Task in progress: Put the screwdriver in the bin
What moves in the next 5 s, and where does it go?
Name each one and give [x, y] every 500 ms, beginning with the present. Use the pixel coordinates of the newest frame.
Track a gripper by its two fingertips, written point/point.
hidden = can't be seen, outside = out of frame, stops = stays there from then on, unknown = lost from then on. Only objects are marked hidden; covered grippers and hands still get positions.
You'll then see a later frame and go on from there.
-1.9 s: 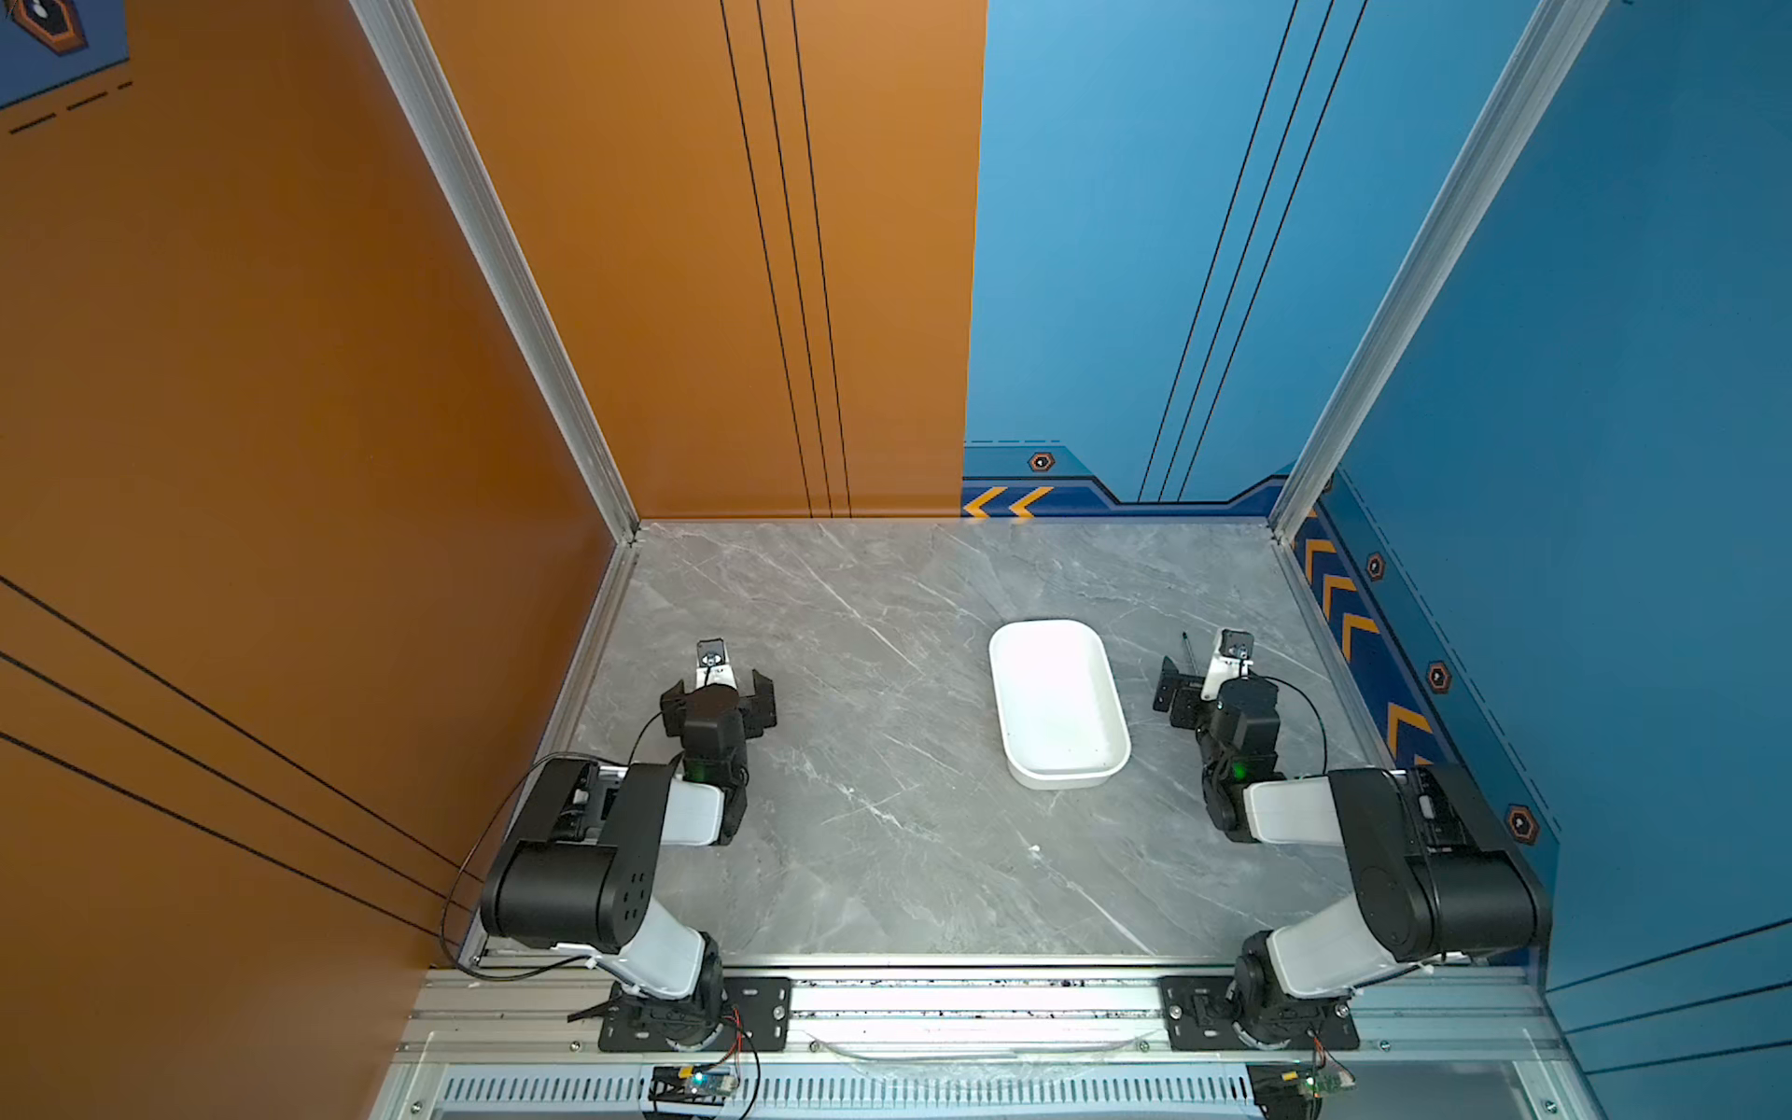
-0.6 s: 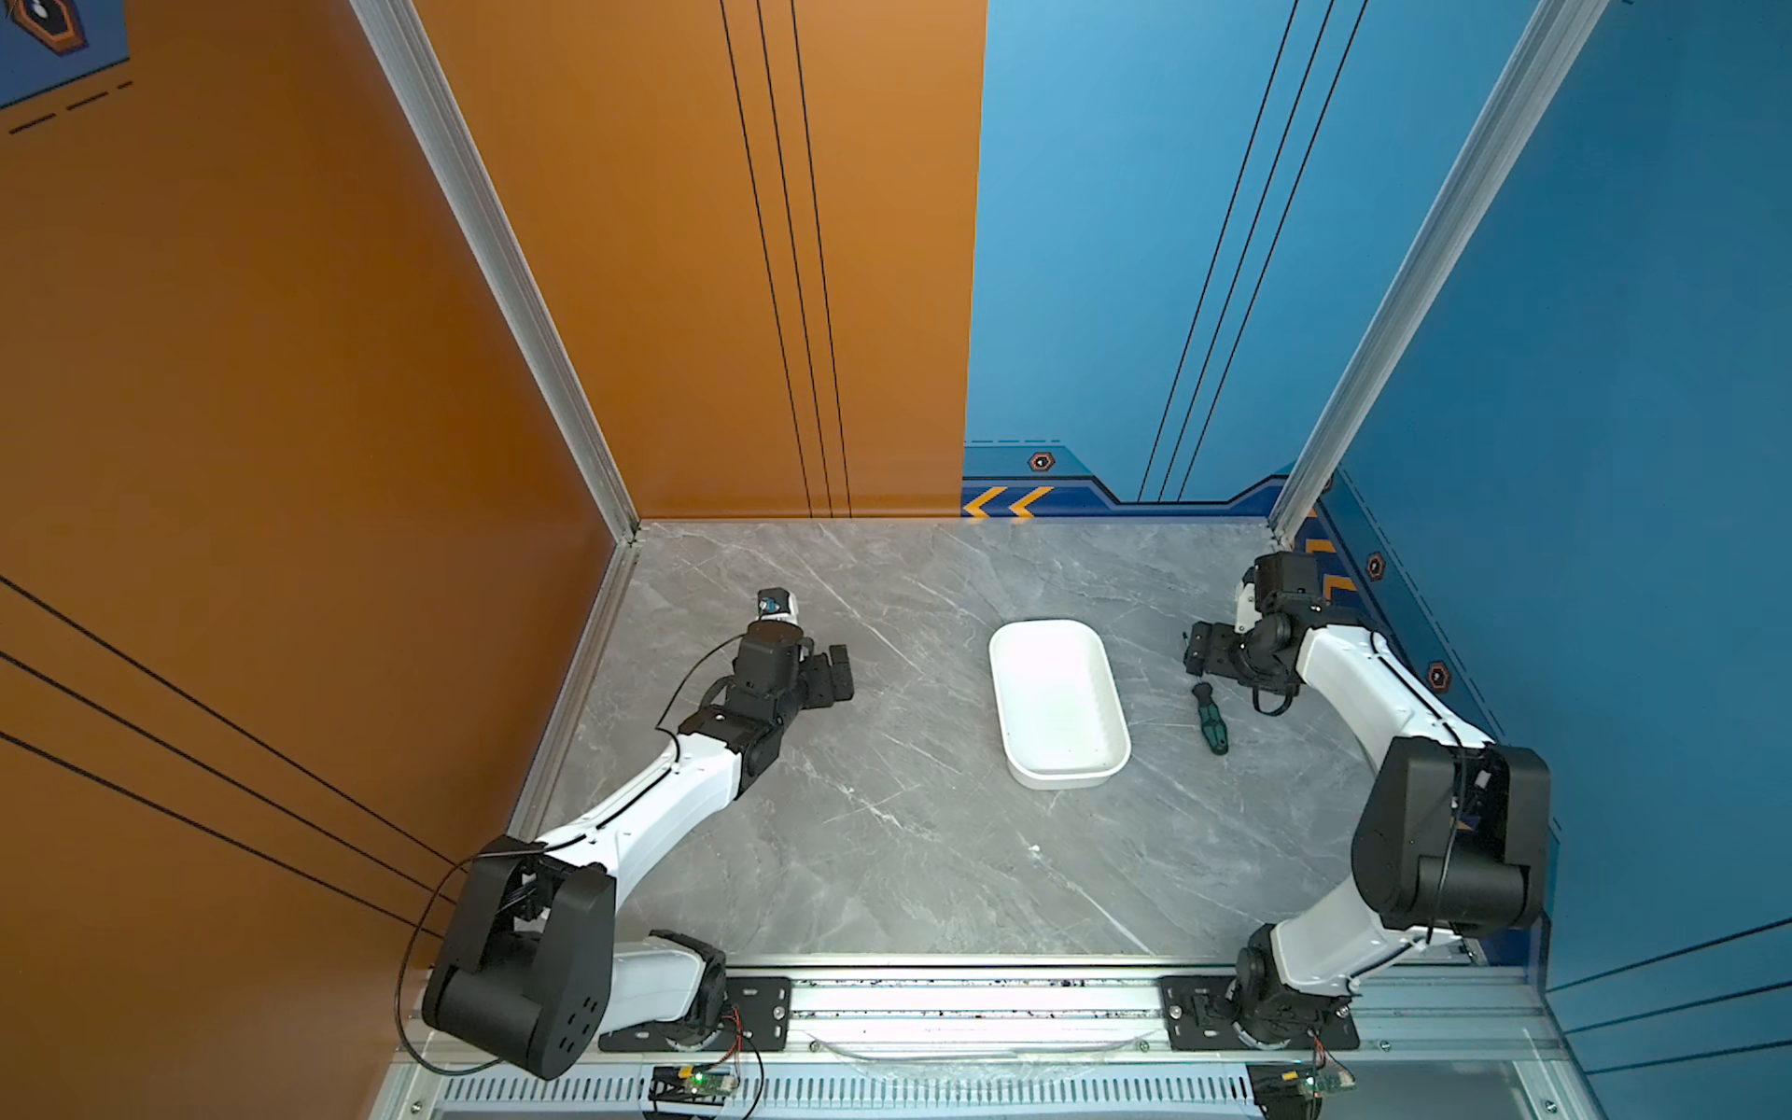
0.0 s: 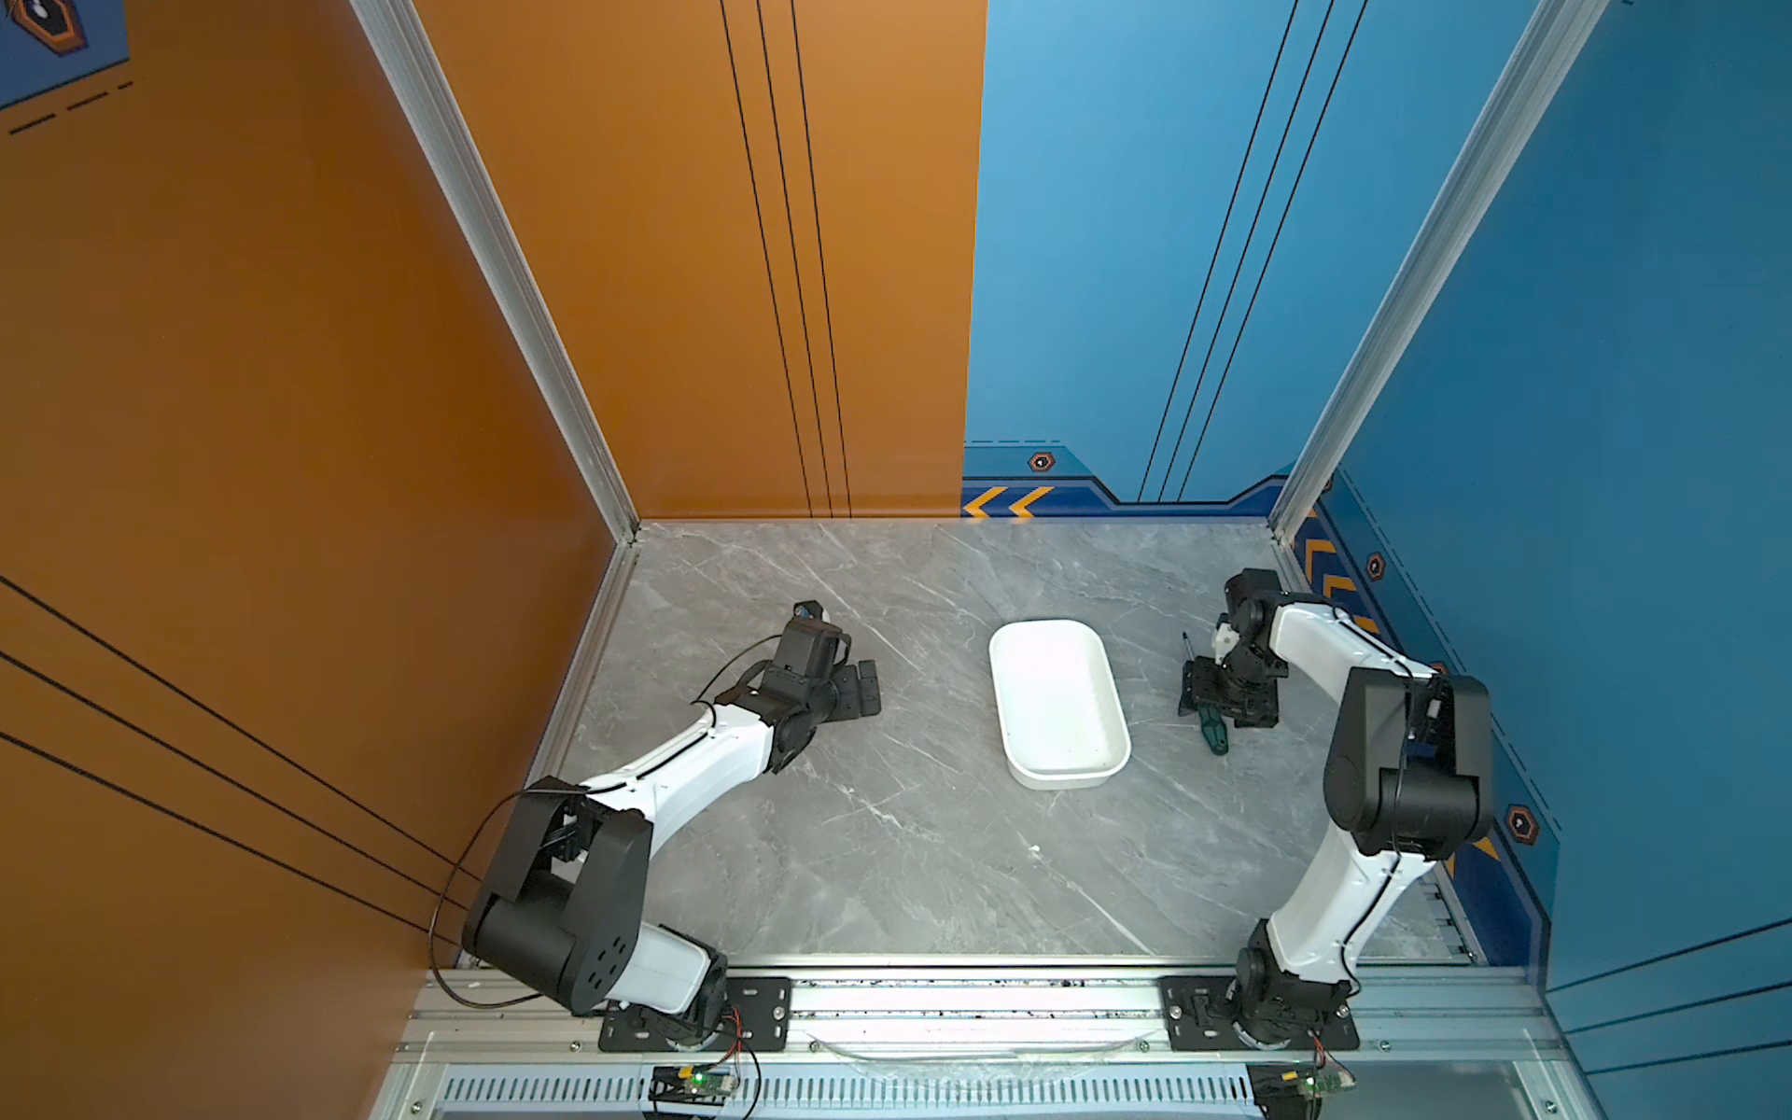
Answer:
green-handled screwdriver: [1207, 703] [1205, 702] [1197, 700] [1190, 697] [1168, 678] [1156, 689] [1151, 687] [1149, 681] [1152, 676] [1155, 683] [1158, 697]
right gripper: [1182, 711]/[1232, 717] [1185, 720]/[1229, 724] [1189, 722]/[1214, 719] [1182, 720]/[1207, 717] [1165, 686]/[1179, 672] [1156, 703]/[1173, 692] [1153, 701]/[1168, 688] [1150, 692]/[1163, 678] [1149, 682]/[1160, 668] [1150, 691]/[1166, 678] [1148, 710]/[1176, 700]

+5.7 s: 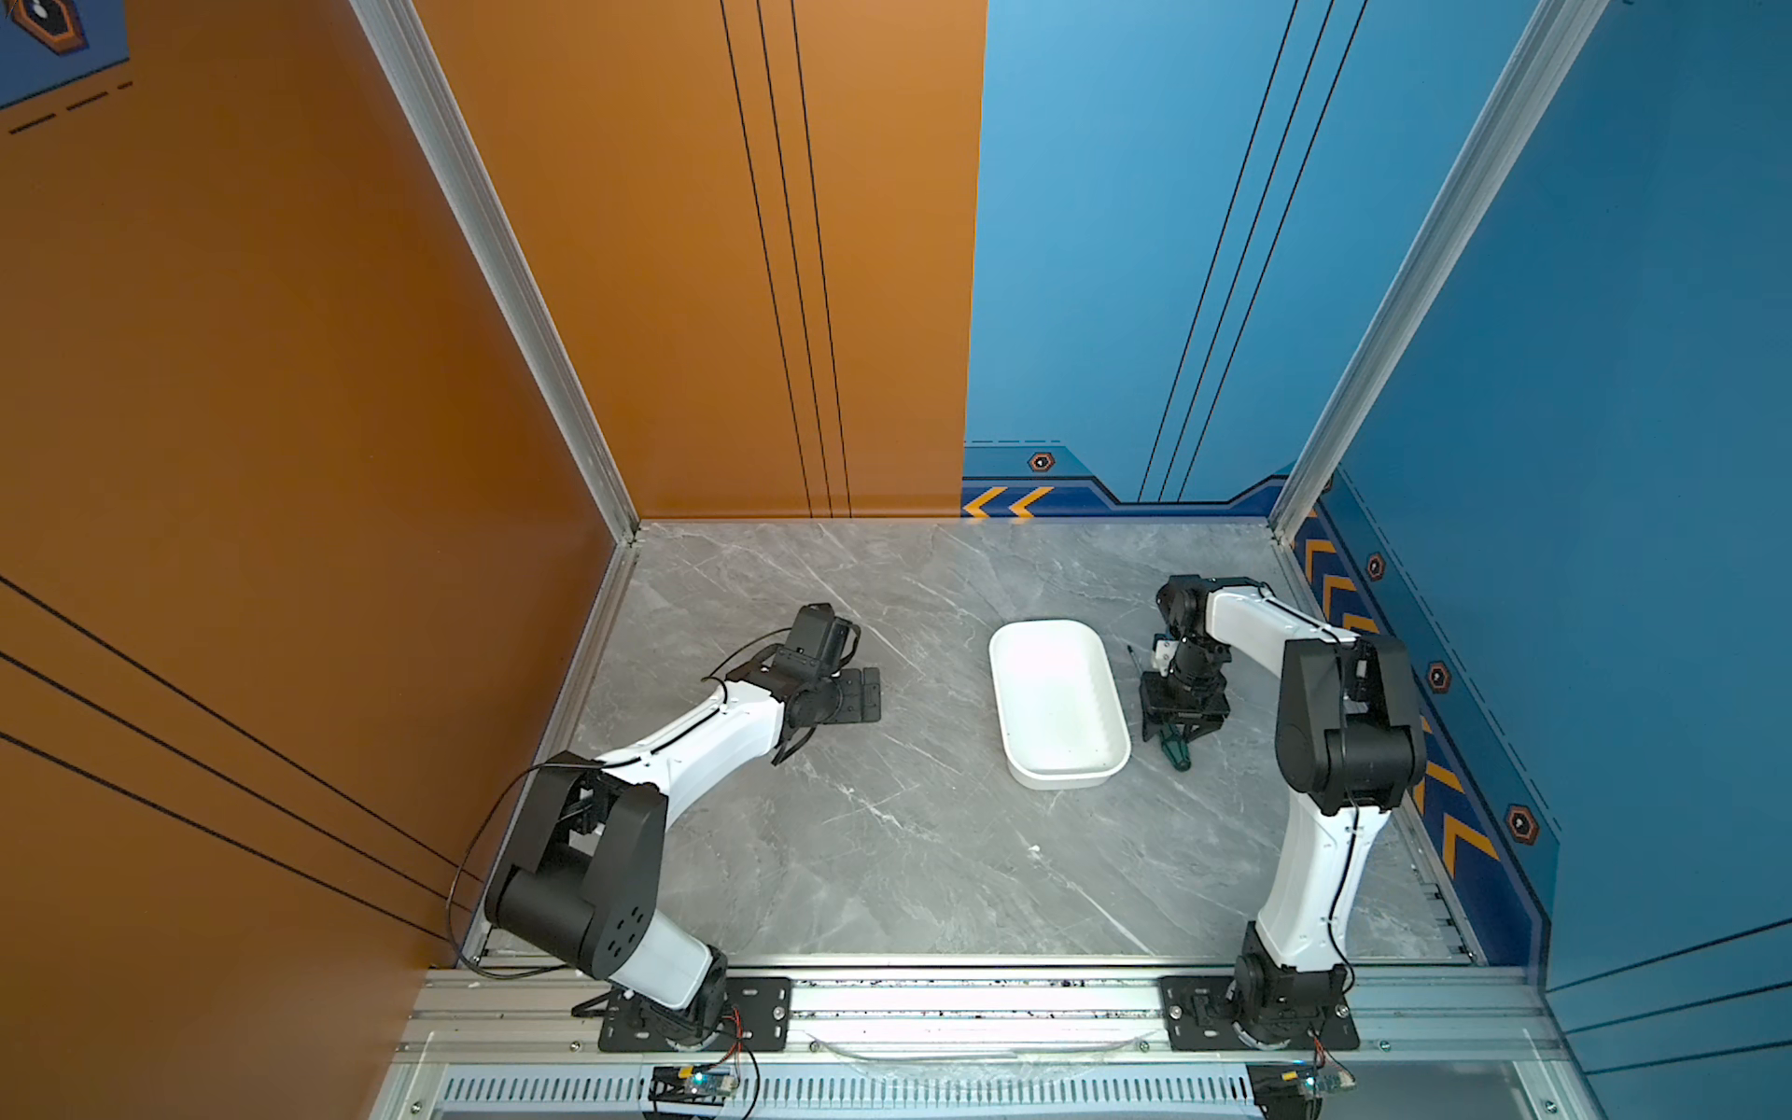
green-handled screwdriver: [1162, 717] [1157, 715] [1155, 704] [1108, 668] [1063, 677] [1056, 692] [1056, 698] [1056, 704] stops
left gripper: [876, 669]/[879, 720] [875, 672]/[878, 721] [874, 675]/[876, 722] [874, 675]/[876, 722] [872, 671]/[875, 721] [871, 670]/[873, 720] [871, 671]/[872, 721] [871, 672]/[871, 722] [871, 672]/[871, 722] [871, 672]/[871, 722] [787, 661]/[823, 687]
right gripper: [1145, 736]/[1190, 731] [1145, 733]/[1178, 729] [1145, 720]/[1168, 718] [1096, 687]/[1120, 684] [1054, 694]/[1077, 690] [1047, 709]/[1070, 703] [1047, 714]/[1071, 708] [1047, 719]/[1072, 713] [1045, 722]/[1075, 715] [1042, 725]/[1078, 717] [1097, 721]/[1120, 732]

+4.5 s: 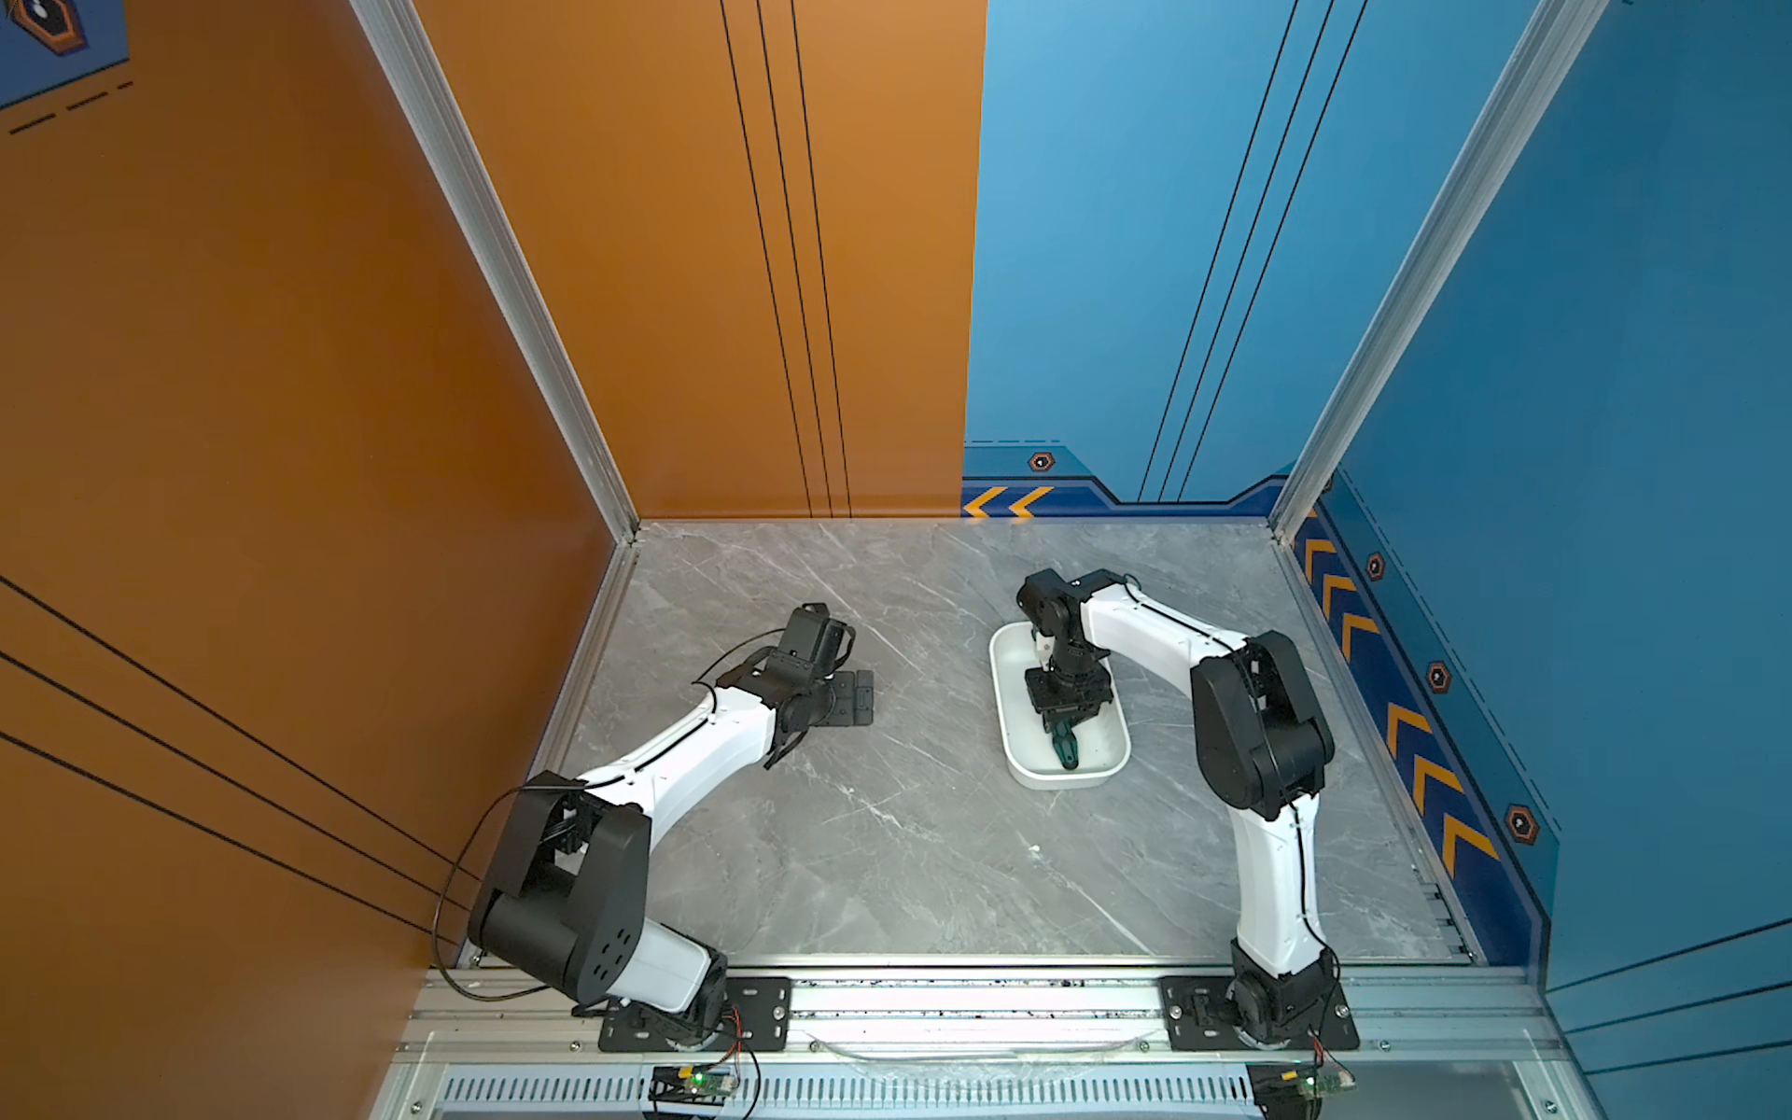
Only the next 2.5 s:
left gripper: [871, 672]/[871, 722] [787, 661]/[823, 687] [703, 651]/[775, 652] [673, 654]/[759, 645] [678, 665]/[763, 655] [684, 676]/[768, 665]
right gripper: [1042, 725]/[1078, 717] [1096, 721]/[1120, 732] [1151, 716]/[1162, 747] [1170, 703]/[1189, 736] [1166, 686]/[1207, 707] [1161, 668]/[1225, 678]

